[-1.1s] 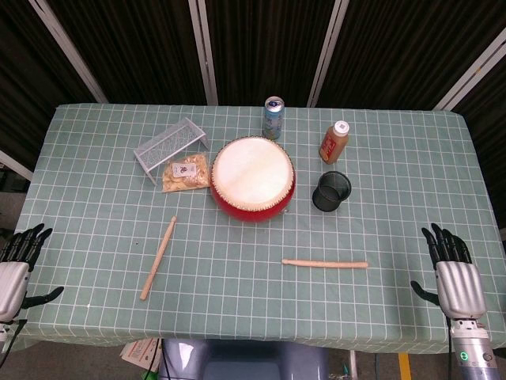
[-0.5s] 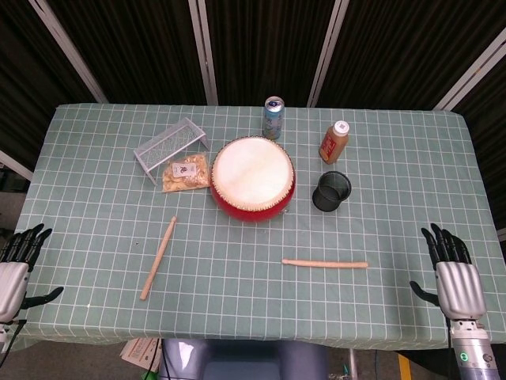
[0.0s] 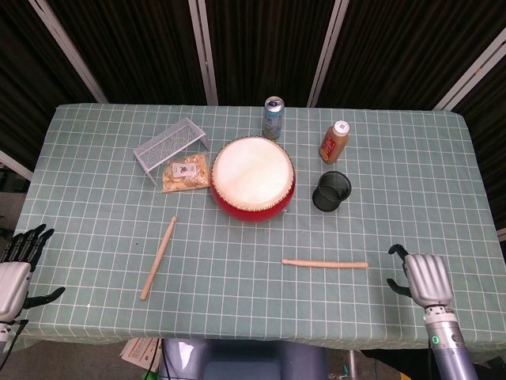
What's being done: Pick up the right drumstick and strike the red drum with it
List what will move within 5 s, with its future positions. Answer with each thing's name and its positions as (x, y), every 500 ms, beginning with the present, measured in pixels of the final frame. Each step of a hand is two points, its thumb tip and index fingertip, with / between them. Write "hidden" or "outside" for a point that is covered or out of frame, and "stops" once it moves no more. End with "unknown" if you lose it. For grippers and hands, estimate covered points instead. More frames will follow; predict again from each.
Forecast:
wooden drumstick: (325, 264) (325, 264) (325, 264) (325, 263) (323, 263) (320, 260) (334, 227) (351, 180) (315, 173) (316, 158) (311, 152)
right robot hand: (387, 279)/(390, 253) (359, 274)/(359, 256) (352, 270)/(353, 256) (349, 269)/(349, 258) (346, 267)/(345, 260) (345, 260)/(343, 254) (363, 232)/(361, 224) (377, 194)/(376, 186) (342, 184)/(342, 174) (341, 169)/(341, 161) (334, 166)/(336, 158)

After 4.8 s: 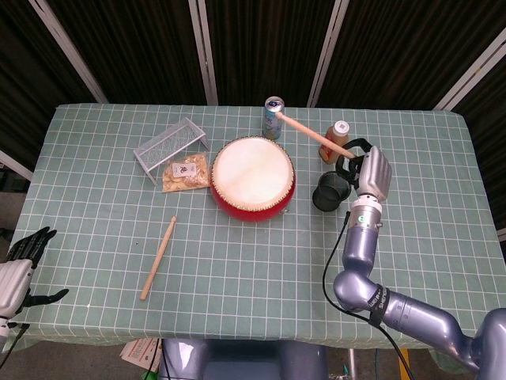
wooden drumstick: (319, 138) (300, 174) (291, 161) (314, 137) (306, 141) (312, 135) (291, 188) (300, 177) (347, 192) (357, 237) (339, 253)
right robot hand: (342, 156)/(344, 148) (323, 181)/(325, 173) (319, 169)/(319, 160) (338, 154)/(341, 145) (330, 155)/(333, 146) (339, 147)/(341, 138) (315, 193)/(314, 183) (327, 181)/(327, 172) (374, 200)/(374, 192) (383, 241)/(381, 233) (364, 258)/(364, 250)

